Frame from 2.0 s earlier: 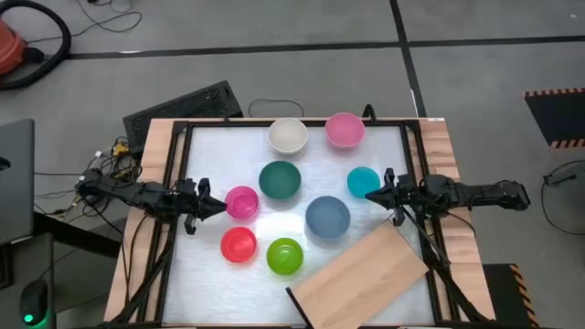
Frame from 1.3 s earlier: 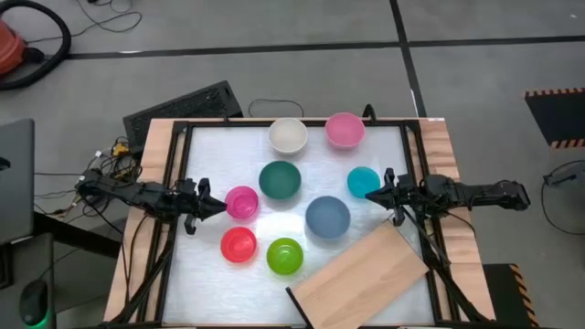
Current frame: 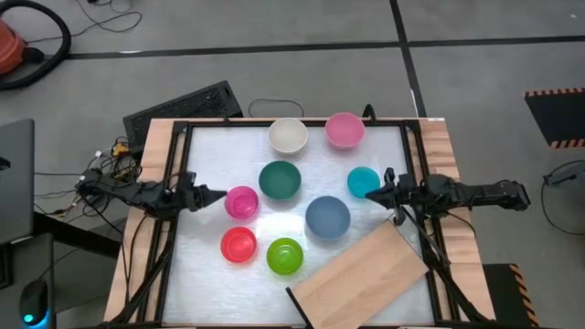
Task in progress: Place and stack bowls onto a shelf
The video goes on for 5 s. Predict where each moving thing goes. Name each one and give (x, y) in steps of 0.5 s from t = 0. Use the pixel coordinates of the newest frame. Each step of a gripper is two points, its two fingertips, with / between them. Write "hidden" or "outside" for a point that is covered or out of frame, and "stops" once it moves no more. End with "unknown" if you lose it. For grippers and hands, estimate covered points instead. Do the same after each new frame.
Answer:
large pink bowl: (345, 131) (345, 131) (345, 131) (345, 131) (345, 131) (345, 131) (345, 131) (348, 173) (351, 215) (355, 257) (346, 281)
robot's left gripper: (227, 192)/(226, 192) (220, 173)/(220, 173) (213, 162)/(213, 162) (208, 157)/(207, 157) (209, 159)/(208, 159) (211, 161)/(210, 161) (212, 161)/(211, 161) (213, 163)/(212, 163) (213, 163)/(213, 163) (215, 165)/(215, 166) (217, 169)/(217, 169)
robot's right gripper: (365, 196)/(365, 195) (382, 177)/(381, 176) (392, 129)/(392, 127) (347, 133)/(355, 121) (343, 145)/(346, 134) (342, 152)/(344, 141) (344, 143)/(344, 143) (346, 150)/(346, 149) (368, 245)/(368, 245) (373, 279)/(373, 279) (369, 295)/(369, 294)

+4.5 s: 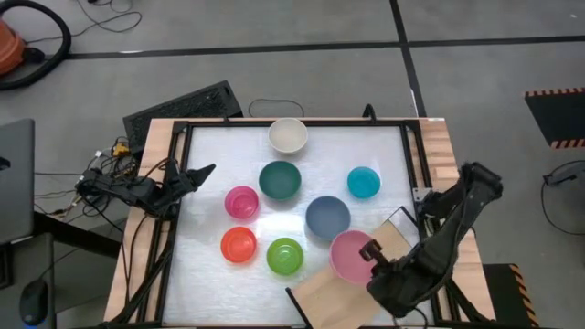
large pink bowl: (355, 257) (346, 281) (337, 292) (338, 300) stops
robot's left gripper: (215, 165)/(215, 166) (217, 169)/(217, 169) (218, 170)/(218, 171) (220, 173)/(220, 174) (220, 173)/(220, 174) (220, 174)/(220, 174) (220, 173)/(220, 174) (220, 173)/(220, 174) (220, 178)/(219, 178) (223, 173)/(224, 174) (234, 172)/(236, 174)
robot's right gripper: (373, 279)/(373, 279) (369, 295)/(369, 294) (361, 304)/(360, 304) (361, 312)/(360, 312) (361, 310)/(360, 309) (362, 319)/(354, 313) (371, 318)/(362, 303) (356, 234)/(355, 220) (342, 162)/(346, 151) (337, 149)/(343, 140) (360, 186)/(364, 177)

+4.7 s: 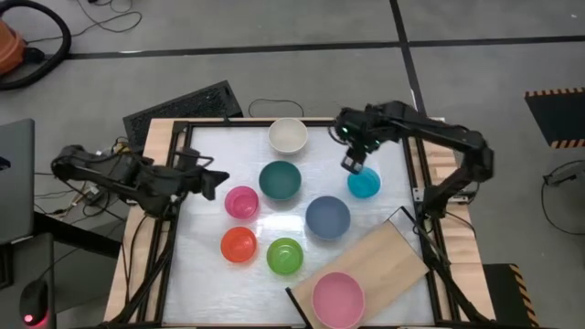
small magenta bowl: (241, 202) (241, 202) (241, 202) (241, 202) (245, 199) (252, 194) (258, 189) (267, 189) (274, 192) (270, 202) (268, 204)
robot's left gripper: (229, 174)/(230, 175) (232, 169)/(235, 171) (215, 180)/(223, 186) (220, 194)/(228, 198) (225, 198)/(228, 200) (234, 193)/(234, 193) (251, 179)/(251, 179) (258, 179)/(258, 179) (266, 180)/(266, 180) (265, 189)/(265, 189) (263, 190)/(263, 190)
robot's right gripper: (351, 156)/(357, 146) (363, 199)/(366, 188) (356, 203)/(358, 189) (357, 203)/(359, 190) (356, 203)/(359, 190) (354, 197)/(357, 183) (324, 177)/(323, 159) (298, 203)/(289, 187) (299, 210)/(287, 197) (301, 211)/(288, 200) (299, 214)/(286, 204)

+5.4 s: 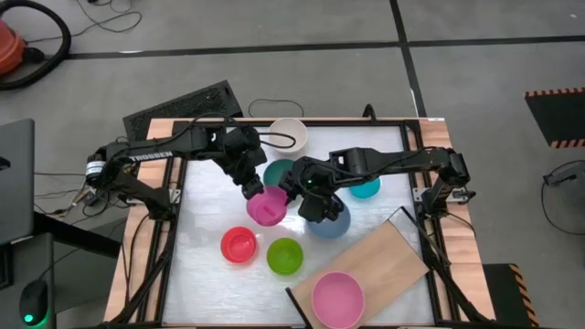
small magenta bowl: (267, 206) (273, 216) (277, 220) (279, 218) (284, 212) (310, 196) (361, 201) (390, 248) (391, 258) (387, 262) (384, 263)
robot's left gripper: (263, 192)/(263, 192) (271, 203)/(271, 203) (276, 206)/(276, 206) (281, 202)/(281, 204) (283, 188)/(282, 196) (277, 159)/(278, 167) (274, 137)/(276, 146) (260, 140)/(263, 150) (259, 137)/(263, 147) (259, 136)/(263, 146) (269, 141)/(271, 151)
robot's right gripper: (298, 214)/(284, 205) (303, 217)/(293, 212) (299, 220)/(299, 220) (300, 221)/(300, 221) (301, 220)/(301, 220) (323, 205)/(323, 205) (369, 219)/(369, 219) (400, 271)/(400, 271) (397, 276)/(397, 276) (396, 282)/(395, 278) (393, 286)/(391, 274)

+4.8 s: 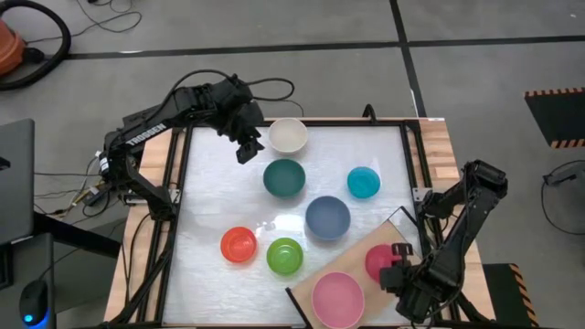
large gray-blue bowl: (327, 218) (327, 218) (327, 218) (327, 218) (326, 215) (322, 204) (323, 201) (326, 203) (327, 204) (327, 202) (329, 197)
robot's left gripper: (261, 137)/(264, 148) (288, 154)/(288, 164) (298, 209)/(289, 218) (312, 221)/(302, 228) (311, 220)/(305, 224) (307, 219)/(307, 219) (305, 217)/(305, 217) (306, 220)/(306, 220) (310, 221)/(310, 221) (310, 220)/(310, 220) (311, 204)/(302, 211)
robot's right gripper: (393, 284)/(392, 275) (390, 293)/(388, 279) (389, 291)/(387, 278) (386, 294)/(384, 280) (385, 294)/(384, 280) (381, 286)/(380, 272) (364, 234)/(361, 220) (351, 222)/(344, 211) (349, 223)/(343, 217) (347, 220)/(347, 220) (345, 216)/(344, 215)

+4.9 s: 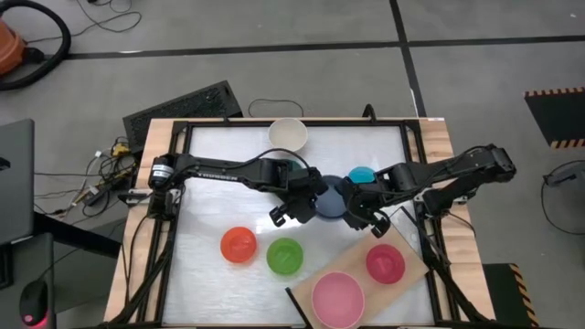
large gray-blue bowl: (328, 197) (332, 194) (335, 238) (337, 271) (340, 285) (339, 295) (340, 300) stops
robot's left gripper: (312, 209)/(306, 214) (299, 179)/(290, 191) (268, 132)/(266, 149) (253, 109)/(254, 125) (250, 107)/(251, 123) stops
robot's right gripper: (345, 217)/(345, 216) (346, 217)/(346, 216) (355, 261)/(354, 260) (361, 299)/(361, 298) (371, 307)/(370, 306) (362, 310)/(361, 309) (366, 317)/(365, 316) (364, 319)/(363, 318) (367, 320)/(364, 318) (369, 316)/(365, 313) (363, 310)/(362, 309)

